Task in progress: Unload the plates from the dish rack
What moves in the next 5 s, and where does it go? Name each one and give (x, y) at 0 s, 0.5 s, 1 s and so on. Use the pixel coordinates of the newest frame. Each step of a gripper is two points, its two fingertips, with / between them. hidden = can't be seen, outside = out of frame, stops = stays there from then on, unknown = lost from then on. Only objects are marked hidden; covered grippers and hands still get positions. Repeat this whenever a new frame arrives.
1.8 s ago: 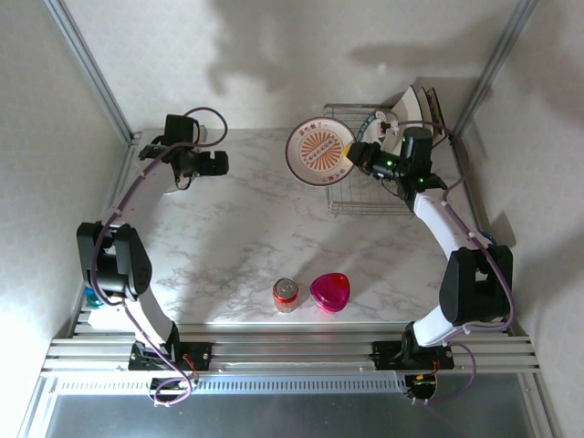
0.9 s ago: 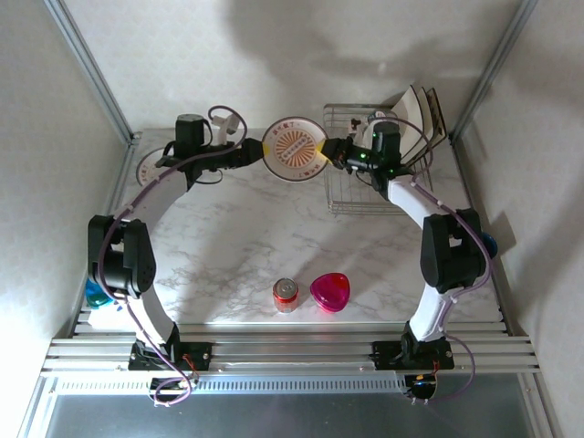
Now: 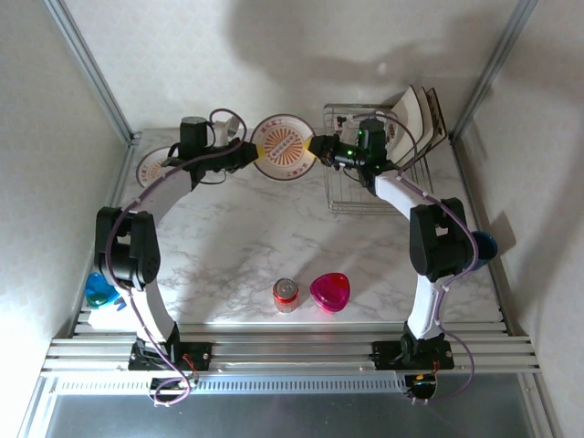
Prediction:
plate with orange sunburst pattern: (284, 147) (281, 148) (273, 149) (217, 142) (172, 151) (162, 157) (162, 162) (164, 165) (165, 167) (166, 172) (166, 172)
robot's left gripper: (263, 155)/(264, 154) (265, 152)/(265, 152) (251, 155)/(252, 155) (194, 146)/(195, 145) (166, 171)/(166, 170) (160, 177)/(160, 176) (161, 180)/(161, 179) (162, 182)/(162, 181) (163, 184)/(163, 183) (163, 186)/(164, 181) (159, 186)/(162, 174)
robot's right gripper: (303, 146)/(305, 148) (297, 142)/(309, 155) (331, 126)/(356, 135) (378, 162)/(413, 161) (380, 169)/(414, 167) (378, 170)/(412, 167) (376, 173)/(409, 171) stops

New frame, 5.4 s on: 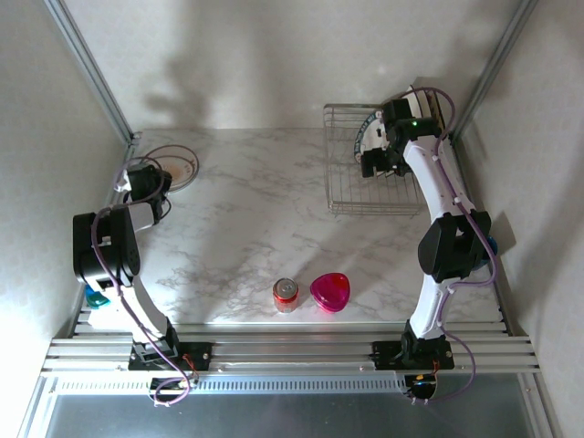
robot's left gripper: (159, 188)/(163, 176) (161, 189)/(167, 176) (162, 189)/(171, 175) (158, 199)/(175, 182) (163, 160)/(193, 148) (180, 155)/(213, 152) (182, 158)/(214, 156) (183, 162)/(215, 160) stops
robot's right gripper: (371, 172)/(404, 169) (369, 172)/(402, 169) (368, 172)/(401, 169) (366, 167)/(398, 164) (361, 146)/(395, 142) (362, 135)/(392, 132) (367, 129)/(395, 128) (363, 134)/(387, 133) (369, 133)/(380, 133) (376, 132)/(378, 132) (376, 132)/(379, 132)

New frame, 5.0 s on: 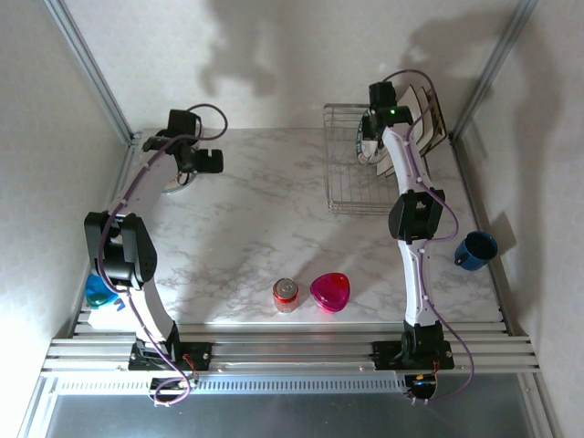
white plate with green lettered rim: (370, 136) (368, 120) (354, 125) (334, 141) (314, 155) (310, 155) (287, 146) (280, 147) (280, 147) (260, 143) (214, 143)
robot's left gripper: (184, 165)/(216, 164) (183, 165)/(215, 164) (183, 167)/(215, 166) (183, 166)/(215, 166) (186, 165)/(218, 164) (234, 159)/(253, 153) (255, 157)/(265, 150) (261, 157)/(262, 156) (261, 155)/(262, 155) (248, 154)/(249, 153) (196, 155)/(197, 153)
robot's right gripper: (376, 132)/(378, 132) (384, 110)/(386, 110) (375, 116)/(378, 116) (345, 146)/(346, 146) (332, 160)/(333, 161) (328, 160)/(329, 161) (304, 151)/(305, 152) (298, 151)/(299, 152) (293, 141)/(304, 154) (327, 131)/(350, 141) (376, 149)/(410, 149)

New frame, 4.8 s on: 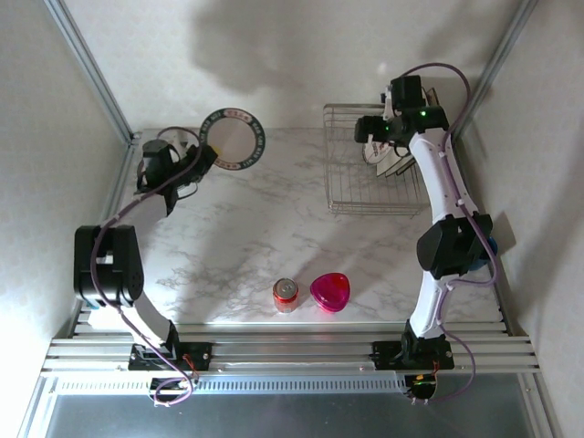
white plate with green lettered rim: (232, 139) (186, 151) (178, 156) (170, 162) (162, 167) stops
robot's left gripper: (218, 153)/(219, 152) (178, 169)/(178, 168) (159, 175)/(160, 173) (158, 184)/(159, 182) (159, 183)/(159, 181) (159, 183)/(160, 181) (158, 183)/(159, 178) (154, 190)/(161, 178) (147, 193)/(164, 176) (156, 166)/(186, 155) (174, 169)/(206, 165)
robot's right gripper: (363, 135)/(396, 138) (379, 157)/(412, 155) (376, 160)/(409, 158) (375, 162)/(407, 159) (375, 162)/(407, 159) (374, 159)/(407, 156) (374, 157)/(406, 155) (373, 157)/(406, 155) (372, 158)/(405, 155) (372, 144)/(404, 141) (371, 134)/(402, 131)

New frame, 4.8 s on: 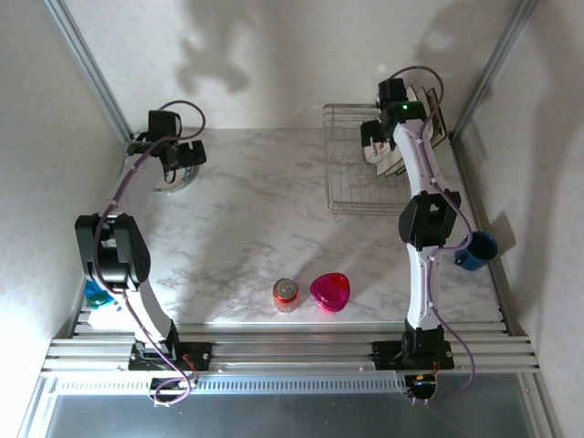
white plate with red characters: (381, 138) (381, 138) (381, 138) (378, 136) (380, 133) (384, 126) (379, 123) (354, 134) (318, 150) (309, 150) (300, 151)
robot's left gripper: (166, 161)/(198, 154) (180, 164)/(211, 162) (182, 166)/(214, 164) (182, 165)/(214, 164) (182, 167)/(214, 165) (182, 168)/(214, 167) (183, 174)/(214, 173) (185, 174)/(216, 173) (188, 172)/(219, 171) (216, 166)/(242, 162) (256, 158)/(270, 153)
robot's right gripper: (371, 139)/(402, 136) (370, 134)/(400, 132) (375, 132)/(397, 132) (381, 132)/(389, 132) (384, 131)/(386, 131) (393, 122)/(395, 122) (394, 104)/(396, 104) (371, 135)/(373, 135) (334, 155)/(335, 156) (330, 152)/(331, 153) (321, 157)/(322, 158)

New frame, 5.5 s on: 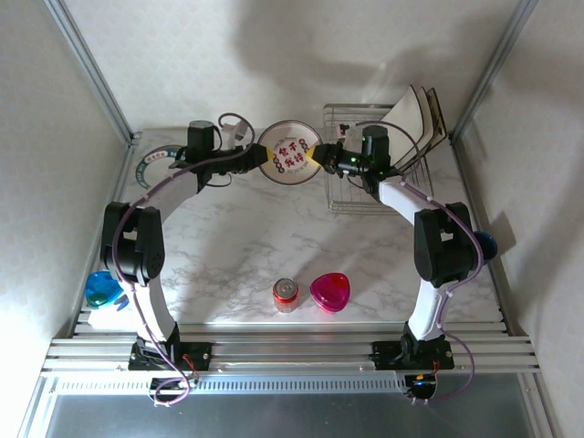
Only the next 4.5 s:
white plate with red characters: (290, 152) (288, 153) (290, 154) (291, 154) (284, 153) (262, 147) (205, 149) (167, 157) (160, 164) (161, 164)
robot's left gripper: (266, 161)/(274, 157) (272, 164)/(276, 161) (274, 162)/(275, 161) (275, 163)/(276, 162) (271, 162)/(272, 161) (251, 157)/(252, 156) (189, 158)/(190, 156) (159, 169)/(159, 167) (162, 180)/(162, 179) (163, 181)/(162, 179)
robot's right gripper: (307, 154)/(308, 155) (304, 155)/(305, 156) (302, 154)/(305, 159) (298, 149)/(311, 162) (320, 148)/(347, 156) (371, 157)/(405, 157) (372, 163)/(407, 161) (370, 163)/(404, 162) (368, 167)/(401, 165) (367, 168)/(400, 166)

